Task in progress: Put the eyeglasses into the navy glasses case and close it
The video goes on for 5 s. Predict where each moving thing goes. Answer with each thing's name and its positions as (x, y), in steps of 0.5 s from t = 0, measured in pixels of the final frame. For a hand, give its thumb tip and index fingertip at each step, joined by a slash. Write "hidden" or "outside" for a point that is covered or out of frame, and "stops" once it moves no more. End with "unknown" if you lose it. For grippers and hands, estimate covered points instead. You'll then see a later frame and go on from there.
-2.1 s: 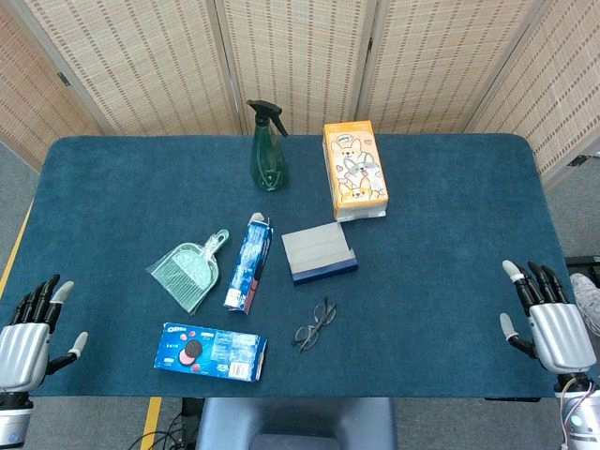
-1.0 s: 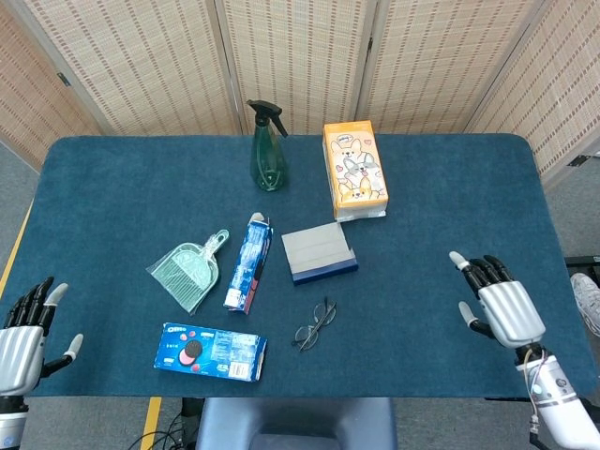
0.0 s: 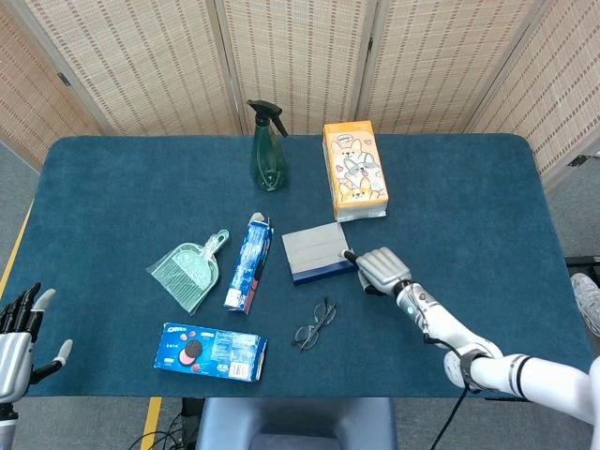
navy glasses case: (320, 254) (322, 256) (343, 273) (343, 273) (343, 273) (376, 262) (378, 262) (374, 264) (361, 269) (349, 273) (347, 274)
left robot hand: (69, 342)/(52, 292) (67, 343)/(49, 293) (70, 343)/(53, 292) (62, 346)/(44, 296) (56, 349)/(37, 299) (59, 349)/(40, 298) (63, 347)/(46, 297) (72, 345)/(56, 295) (67, 347)/(50, 296) (63, 349)/(46, 299) (61, 349)/(44, 299)
right robot hand: (361, 274)/(344, 254) (360, 274)/(348, 262) (380, 292)/(369, 282) (328, 302)/(318, 294) (322, 300)/(312, 295) (346, 266)/(338, 260) (378, 275)/(368, 261) (398, 289)/(386, 278) (361, 293)/(349, 281) (342, 288)/(328, 272) (343, 291)/(324, 264)

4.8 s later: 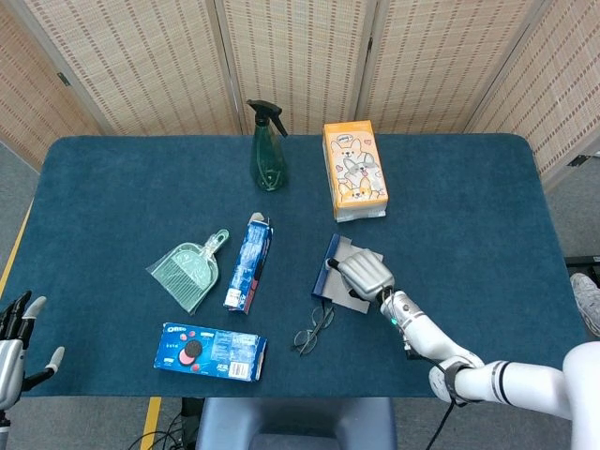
navy glasses case: (347, 274) (347, 274) (344, 272) (337, 268) stops
thin-framed eyeglasses: (314, 329) (314, 329) (314, 329) (312, 330) (310, 330) (310, 330) (309, 329) (308, 328) (307, 327) (306, 322) (319, 300)
left robot hand: (61, 349)/(44, 299) (61, 350)/(44, 300) (60, 350)/(42, 300) (56, 351)/(37, 301) stops
right robot hand: (347, 288)/(328, 265) (337, 296)/(317, 262) (322, 289)/(301, 253) (311, 277)/(292, 241) (316, 289)/(296, 256) (323, 326)/(297, 300) (313, 335)/(292, 320) (309, 330)/(293, 320) (308, 327)/(297, 320) (309, 322)/(297, 314) (322, 300)/(311, 290)

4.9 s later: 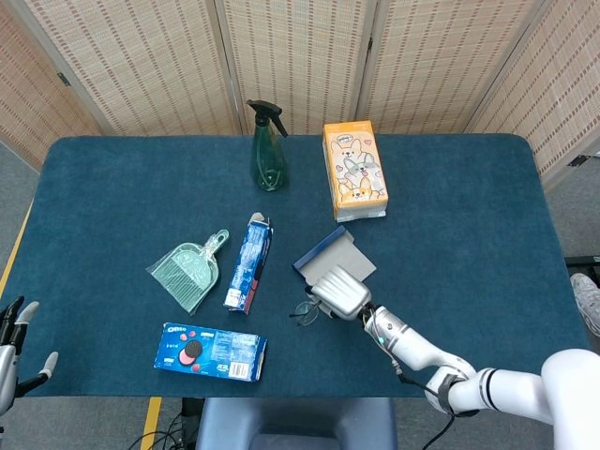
navy glasses case: (335, 265) (335, 265) (335, 265) (335, 265) (335, 265) (333, 264) (331, 262) (331, 262) (339, 277) (341, 282) (341, 282)
thin-framed eyeglasses: (317, 304) (326, 284) (331, 269) (327, 264) (326, 263) (323, 261) (320, 257) (319, 256) (332, 263) (337, 267) (338, 270)
right robot hand: (320, 304)/(308, 294) (331, 286)/(319, 274) (339, 274)/(325, 257) (340, 275)/(318, 245) (339, 275)/(311, 232) (331, 266)/(306, 224) (322, 260)/(301, 221) (323, 258)/(308, 234) (338, 261)/(325, 242) (342, 268)/(321, 232) (353, 279)/(325, 232)

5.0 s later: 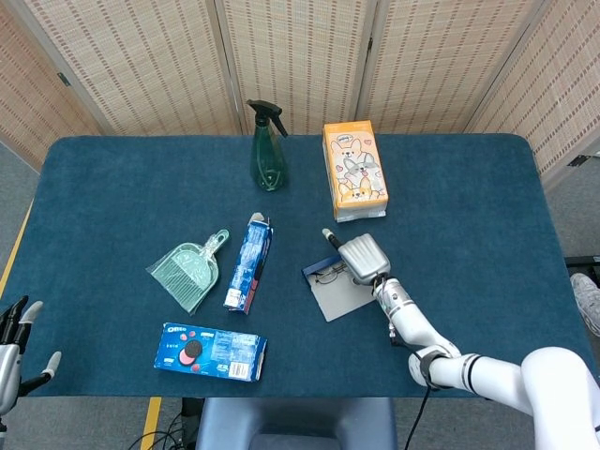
right robot hand: (353, 279)/(325, 232) (361, 293)/(337, 254) (369, 303)/(352, 272) (372, 308)/(357, 280) (369, 307)/(353, 280) (367, 303)/(353, 279) (358, 292)/(346, 272) (356, 292)/(346, 275) (360, 293)/(351, 279) (350, 289)/(339, 273) (335, 282)/(322, 265)

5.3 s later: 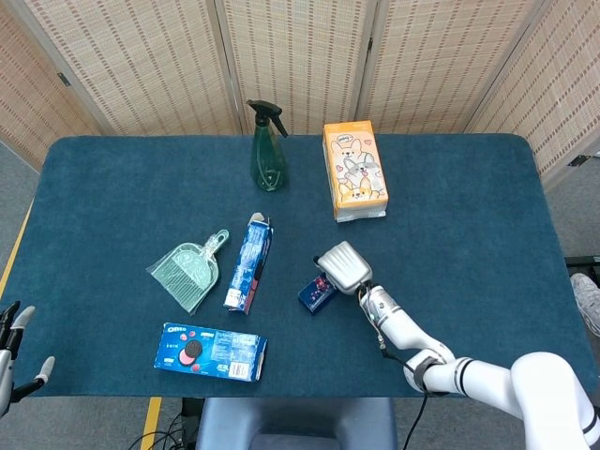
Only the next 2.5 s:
left robot hand: (52, 358)/(33, 307) (52, 358)/(34, 307) (53, 358)/(35, 308) (54, 359)/(36, 309) (54, 359)/(37, 308) (59, 350)/(42, 299)
right robot hand: (329, 278)/(316, 262) (334, 274)/(314, 247) (342, 284)/(320, 254) (343, 292)/(324, 268) (343, 293)/(325, 272) (367, 280)/(341, 238)

